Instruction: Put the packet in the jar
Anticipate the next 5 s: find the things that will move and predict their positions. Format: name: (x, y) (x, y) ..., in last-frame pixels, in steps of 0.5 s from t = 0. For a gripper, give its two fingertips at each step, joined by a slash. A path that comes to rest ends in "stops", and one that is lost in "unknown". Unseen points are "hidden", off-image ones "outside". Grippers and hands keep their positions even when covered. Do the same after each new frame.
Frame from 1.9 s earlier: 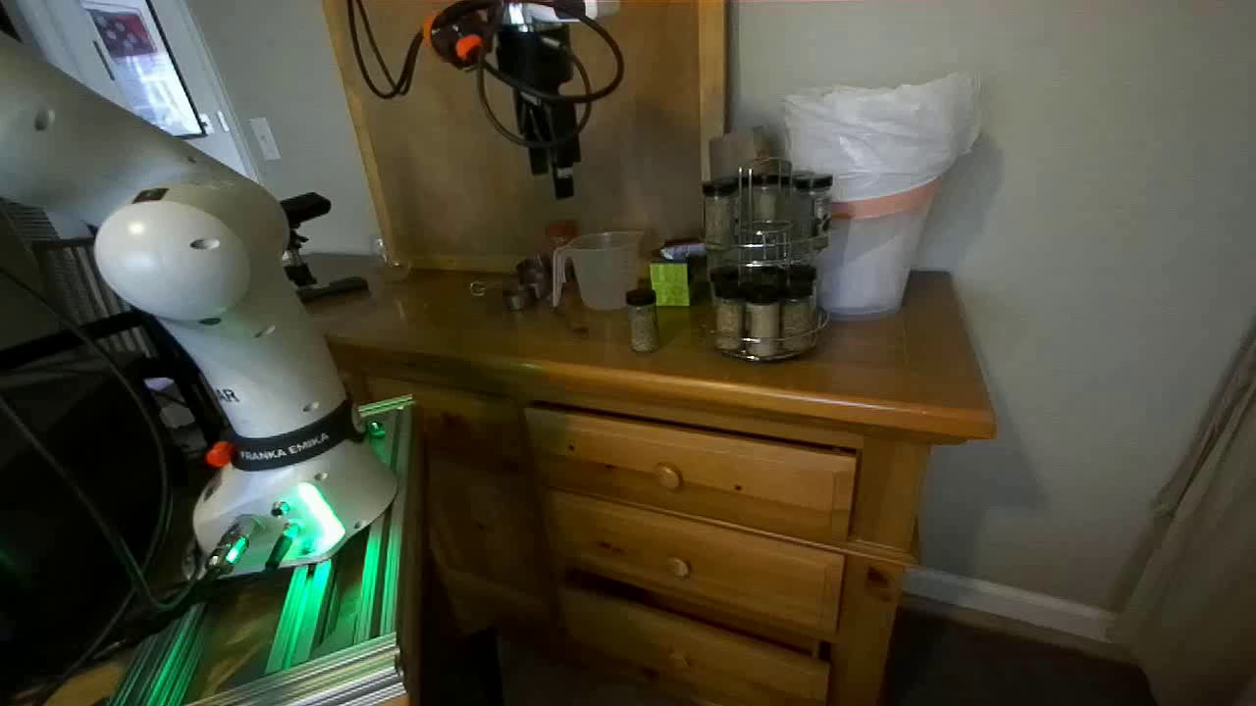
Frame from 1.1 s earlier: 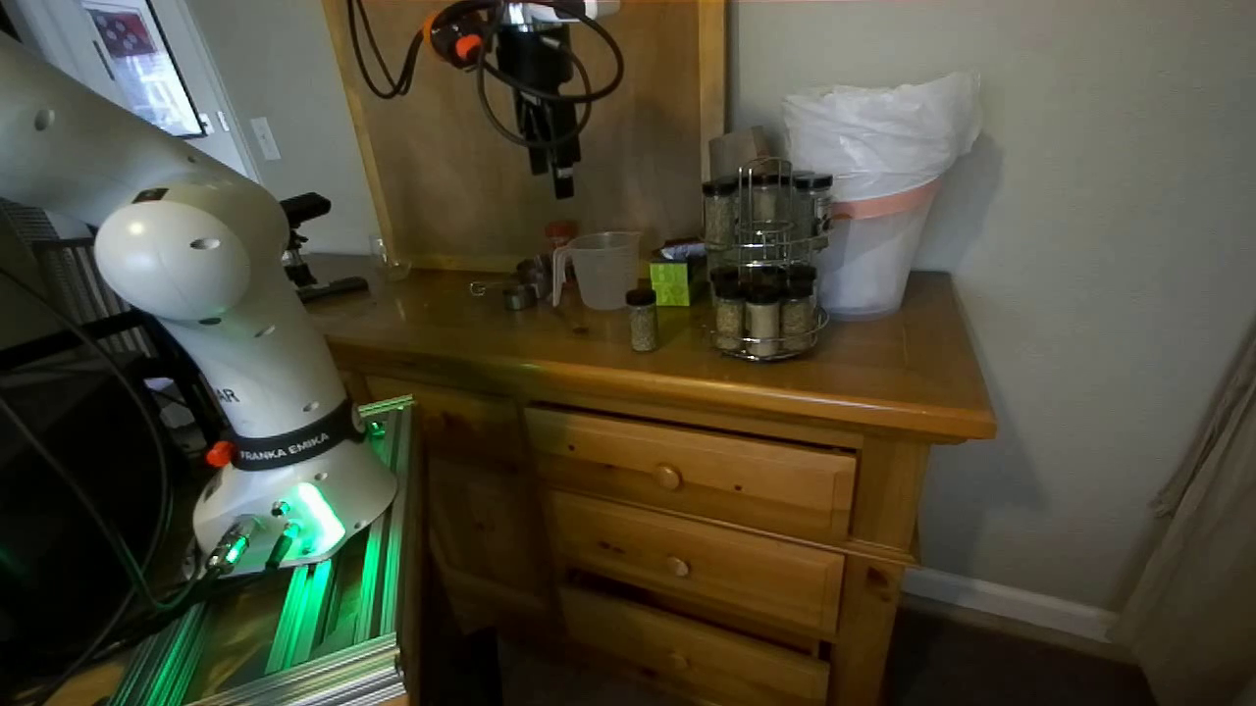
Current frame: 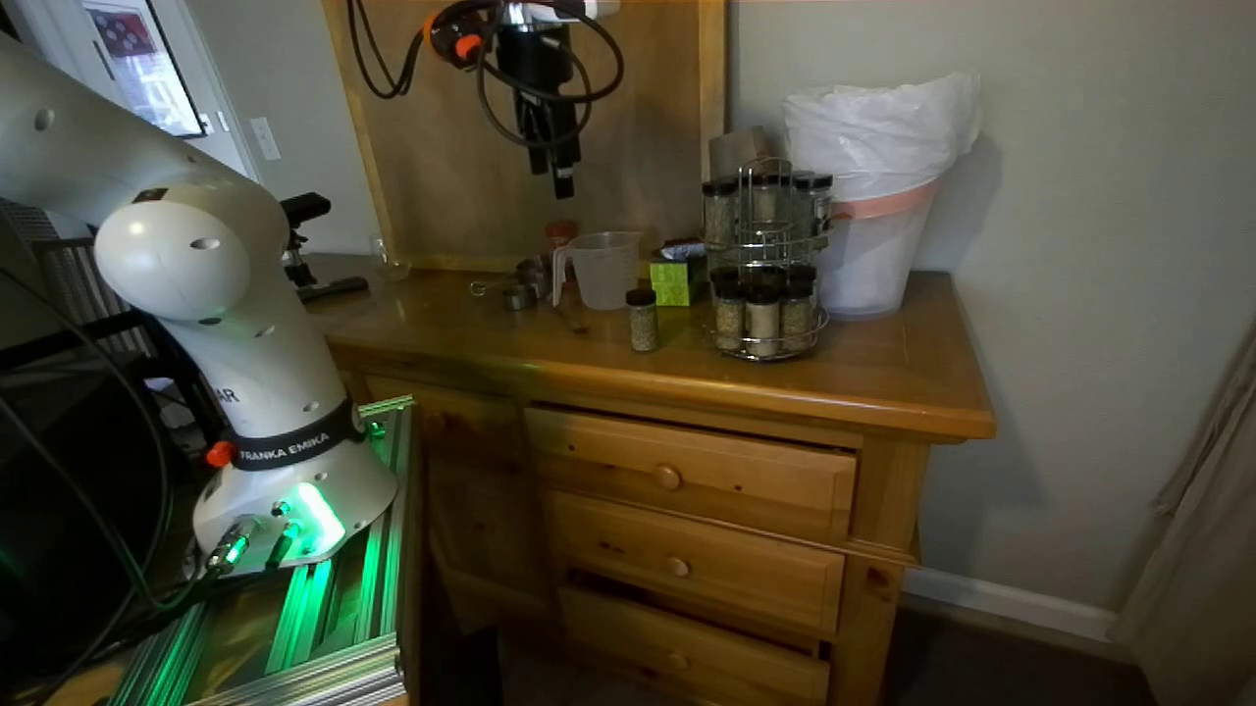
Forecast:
gripper: (566, 197)/(544, 176) (587, 187)/(563, 172) (668, 162)/(636, 152) (679, 202)/(642, 190) (683, 198)/(646, 185) (691, 197)/(660, 182) (708, 219)/(682, 201) (709, 217)/(683, 199) (720, 229)/(693, 212) (714, 239)/(687, 221) (712, 242)/(687, 224)

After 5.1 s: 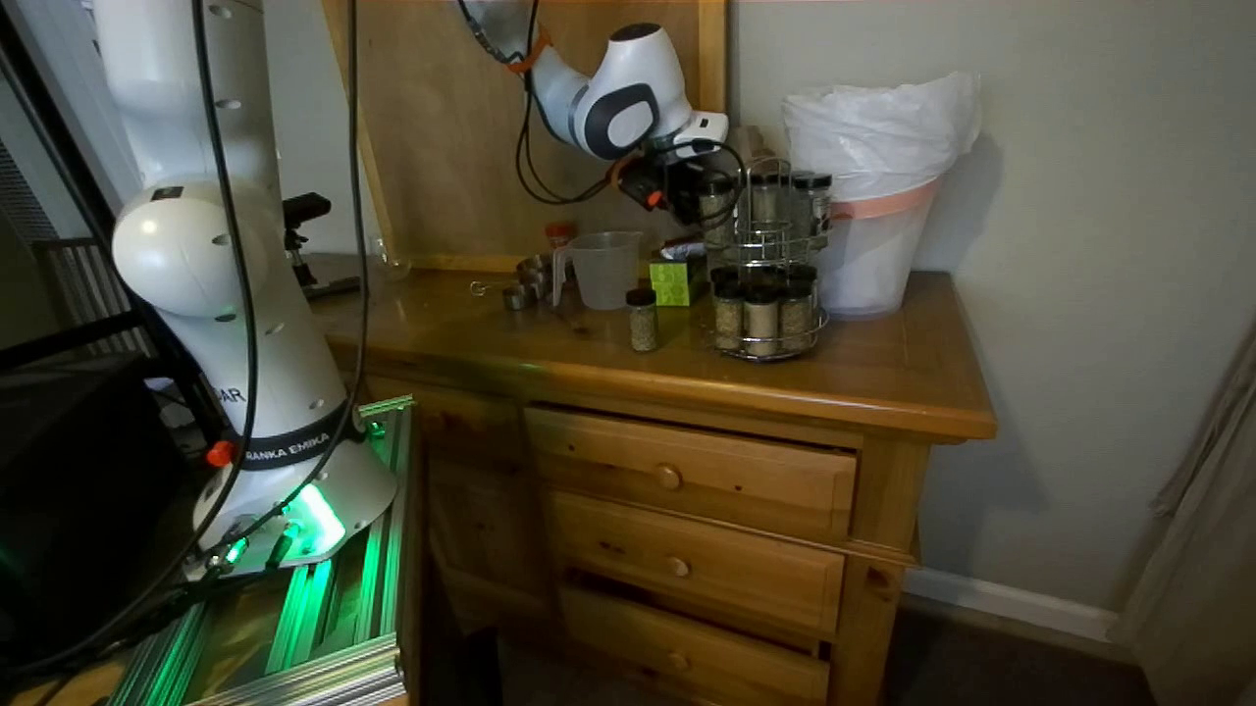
small silver and blue packet: (683, 251) (676, 247) (669, 232) (662, 215) (640, 192) (605, 198) (597, 200) (591, 202) (590, 204) (590, 215) (599, 288)
gripper: (711, 242)/(688, 226) (697, 247)/(687, 240) (684, 238)/(679, 234) (680, 213)/(676, 210) (657, 190)/(652, 188) (620, 196)/(615, 194) (608, 203)/(603, 201) (608, 203)/(603, 201) (608, 203)/(603, 201) (607, 210)/(602, 208) (619, 218)/(608, 213)

